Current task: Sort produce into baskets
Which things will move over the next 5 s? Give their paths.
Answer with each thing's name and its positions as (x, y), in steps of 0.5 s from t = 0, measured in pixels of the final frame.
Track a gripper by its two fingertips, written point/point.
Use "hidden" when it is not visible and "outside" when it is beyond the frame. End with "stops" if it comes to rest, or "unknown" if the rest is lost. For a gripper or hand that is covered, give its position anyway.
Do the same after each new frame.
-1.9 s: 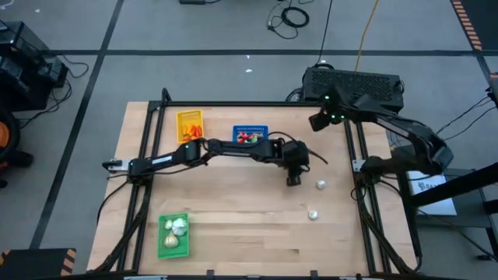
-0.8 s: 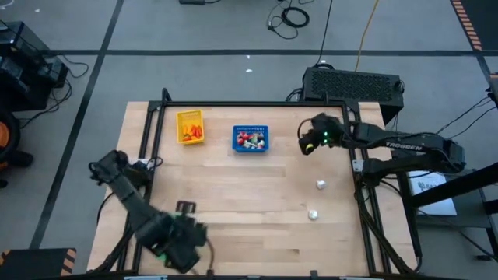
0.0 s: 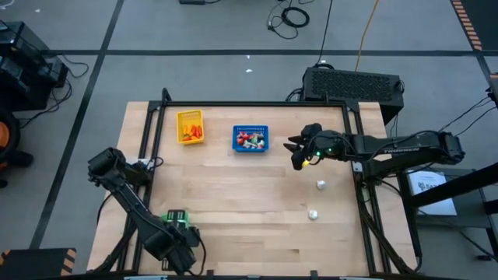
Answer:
robot's left gripper: (180, 233)/(179, 245) (187, 228)/(185, 242) (256, 216)/(254, 229) (304, 207)/(303, 220) (319, 212)/(316, 225) (320, 203)/(318, 222) (319, 207)/(317, 225) (318, 211)/(315, 224) (314, 215)/(312, 222) (248, 222)/(245, 229) (208, 227)/(206, 235)
robot's right gripper: (284, 144)/(288, 139) (283, 146)/(286, 141) (289, 162)/(291, 155) (299, 163)/(302, 157) (300, 164)/(303, 157) (300, 160)/(303, 154) (301, 161)/(304, 155) (300, 161)/(303, 154) (300, 161)/(303, 155) (298, 163)/(301, 157) (296, 165)/(299, 159)

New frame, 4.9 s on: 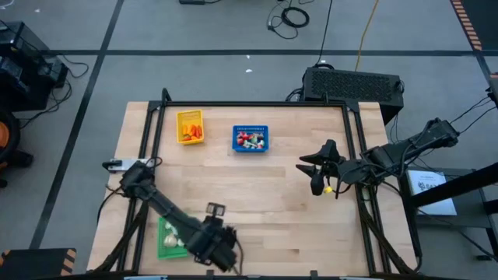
robot's left gripper: (216, 224)/(214, 232) (178, 229)/(178, 237) (169, 223)/(169, 231) (168, 222)/(169, 234) (182, 214)/(183, 230) (247, 194)/(246, 209) (298, 176)/(296, 190) (327, 174)/(325, 193) (325, 178)/(323, 197) (322, 179)/(321, 195) (323, 187)/(322, 197)
robot's right gripper: (296, 165)/(299, 159) (294, 164)/(297, 157) (293, 155)/(296, 148) (293, 151)/(296, 144) (293, 151)/(296, 145) (292, 165)/(295, 158) (292, 170)/(294, 163) stops

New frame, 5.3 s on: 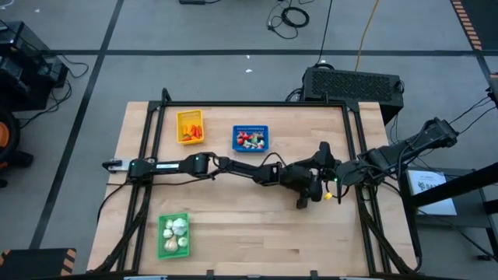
robot's left gripper: (323, 190)/(322, 196) (288, 204)/(286, 210) (250, 208)/(247, 215) (198, 202)/(199, 209) (174, 240)/(176, 247) (173, 236)/(175, 249) (183, 223)/(184, 237) (222, 197)/(221, 212) (233, 169)/(232, 184) (210, 149)/(211, 162) (200, 151)/(200, 164)
robot's right gripper: (292, 172)/(295, 164) (292, 172)/(294, 164) (291, 170)/(293, 162) (289, 163)/(291, 155) (282, 151)/(285, 143) (276, 147)/(279, 139) (269, 161)/(271, 153) (253, 171)/(255, 164) (252, 175)/(253, 168) (272, 167)/(272, 166) (287, 165)/(287, 165)

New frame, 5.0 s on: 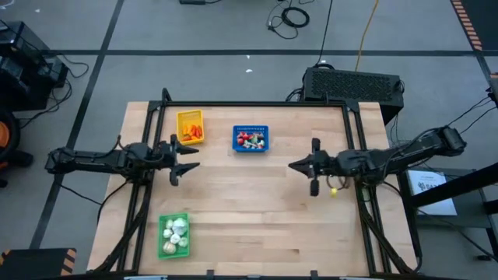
robot's right gripper: (287, 165)/(287, 165) (293, 168)/(293, 168) (300, 157)/(300, 157) (306, 156)/(306, 156) (309, 158)/(309, 158) (311, 161)/(311, 161) (311, 157)/(311, 157) stops

